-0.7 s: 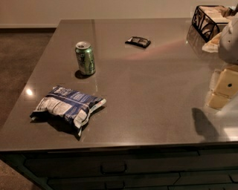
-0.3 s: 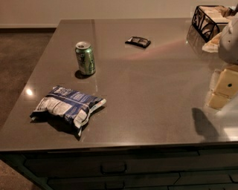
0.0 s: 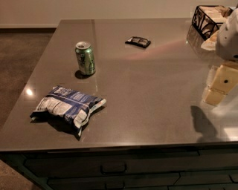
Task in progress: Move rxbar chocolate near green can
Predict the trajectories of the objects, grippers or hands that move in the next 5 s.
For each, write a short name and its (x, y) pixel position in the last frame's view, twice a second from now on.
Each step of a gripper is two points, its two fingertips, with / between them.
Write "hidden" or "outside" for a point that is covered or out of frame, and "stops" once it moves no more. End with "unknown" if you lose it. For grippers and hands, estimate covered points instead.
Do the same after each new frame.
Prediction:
robot gripper with tan fingers: (206, 105)/(202, 46) (187, 88)/(193, 40) (171, 75)/(184, 35) (158, 63)/(175, 29) (149, 56)/(168, 28) (142, 52)/(161, 30) (136, 51)/(155, 32) (131, 49)/(149, 33) (130, 48)/(147, 34) (130, 47)/(143, 36) (133, 46)/(140, 39)

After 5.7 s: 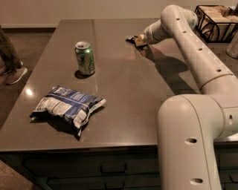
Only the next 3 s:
dark chocolate RXBAR: (137, 42) (129, 42) (122, 42) (114, 50) (107, 60) (106, 64) (105, 68)
green soda can: (86, 59) (86, 59) (86, 59) (86, 59) (86, 59) (82, 60) (79, 60)
robot gripper with tan fingers: (136, 45)/(138, 40) (130, 45)/(132, 40) (124, 45)/(126, 40) (118, 52)/(120, 47) (111, 61)/(113, 56) (107, 64)/(114, 56) (104, 66)/(116, 56)

